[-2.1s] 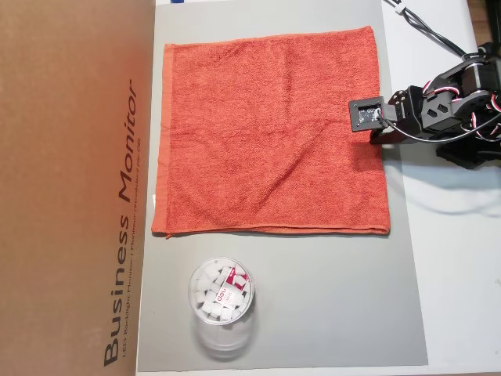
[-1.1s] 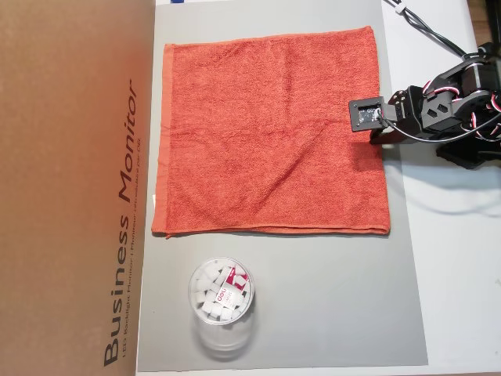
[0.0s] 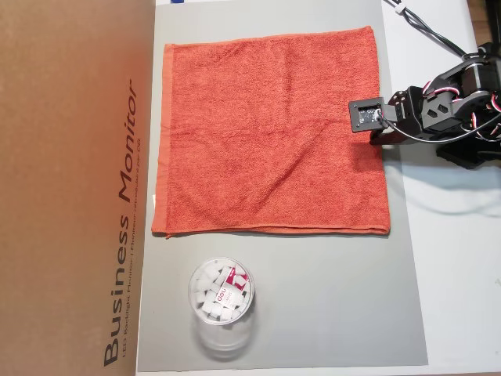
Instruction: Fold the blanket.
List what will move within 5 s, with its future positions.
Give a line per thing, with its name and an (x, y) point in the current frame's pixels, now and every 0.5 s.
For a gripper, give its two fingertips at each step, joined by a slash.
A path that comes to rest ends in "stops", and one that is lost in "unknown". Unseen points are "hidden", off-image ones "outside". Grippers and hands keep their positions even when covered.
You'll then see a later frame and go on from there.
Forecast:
gripper: (369, 140)/(369, 140) (374, 136)/(374, 136) (368, 123)/(368, 123) (361, 109)/(361, 109) (383, 114)/(383, 114) (399, 114)/(399, 114) (416, 145)/(416, 145) (432, 167)/(406, 150) (435, 176)/(409, 164) (421, 201)/(394, 191) (412, 217)/(386, 208)

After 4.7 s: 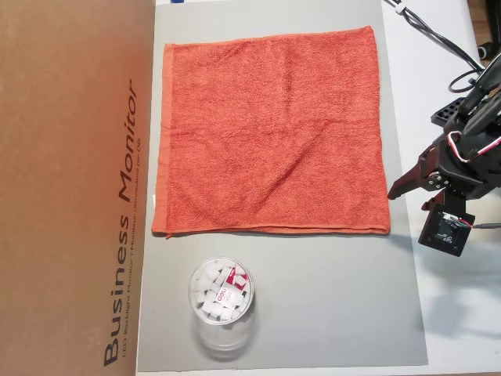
orange-red towel: (271, 135) (271, 135) (271, 135) (271, 135) (271, 135) (271, 135) (273, 136) (278, 139) (282, 142) stops
gripper: (419, 210)/(392, 201) (411, 216)/(385, 208) (400, 221)/(375, 213) (394, 225)/(371, 218) (391, 224)/(368, 216) (389, 219)/(365, 211) (388, 219)/(373, 213) (388, 218)/(387, 218) (388, 218)/(388, 218) (388, 223)/(388, 223) (377, 217)/(377, 217)

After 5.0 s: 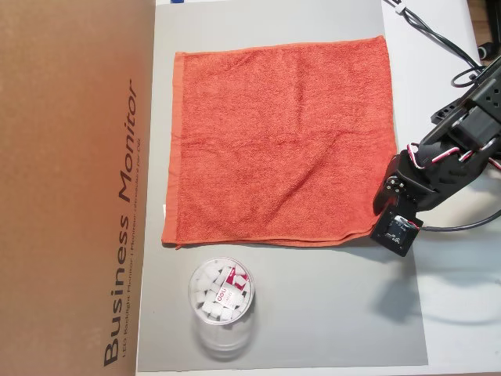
orange-red towel: (280, 144) (276, 141) (269, 134) (262, 129) (256, 125) (250, 119) (246, 112) (242, 103) (238, 103) stops
gripper: (377, 217)/(377, 217) (355, 193)/(355, 193) (329, 156)/(329, 156) (313, 120)/(313, 119) (279, 91)/(279, 91) (254, 53)/(254, 53) (228, 27)/(228, 27) (209, 4)/(209, 4) (196, 15)/(196, 15) (184, 18)/(184, 18) (180, 26)/(180, 26)

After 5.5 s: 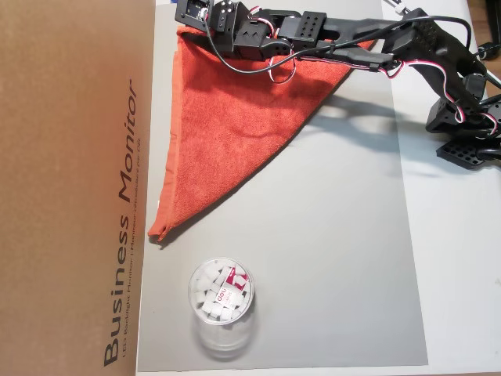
gripper: (180, 29)/(180, 29) (180, 38)/(180, 38) (179, 39)/(181, 30) (177, 44)/(180, 27) (185, 33)/(187, 20) (195, 19)/(203, 3) (224, 2)/outside outside outside (319, 6)/(333, 11) outside/(358, 8)

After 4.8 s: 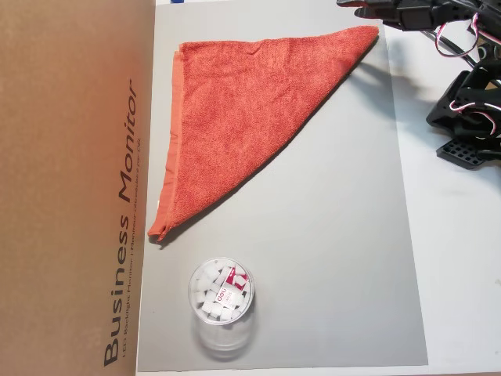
orange-red towel: (238, 108) (238, 108) (238, 108) (238, 108) (238, 109) (238, 109) (238, 108) (238, 108) (248, 102) (261, 95) (268, 91)
gripper: (334, 4)/(349, 12) outside/(372, 5) (369, 7)/(384, 19) (363, 32)/(379, 41) (351, 40)/(367, 48) (351, 41)/(366, 49) (347, 36)/(358, 42) (348, 37)/(349, 38) (359, 32)/(360, 33) (376, 29)/(377, 29) (384, 10)/(384, 10)

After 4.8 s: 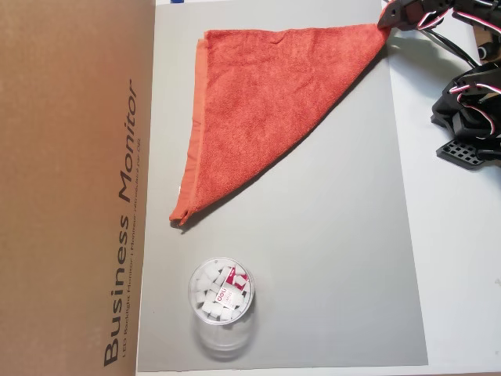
orange-red towel: (264, 94) (273, 87) (281, 80) (279, 79) (273, 80) (267, 84) (262, 92) (258, 103) (254, 113) (251, 117) (248, 119)
gripper: (381, 23)/(382, 23) outside outside outside outside outside outside (244, 35)/(244, 34) (231, 94)/(231, 93) (224, 122)/(224, 120) (208, 157)/(208, 156)

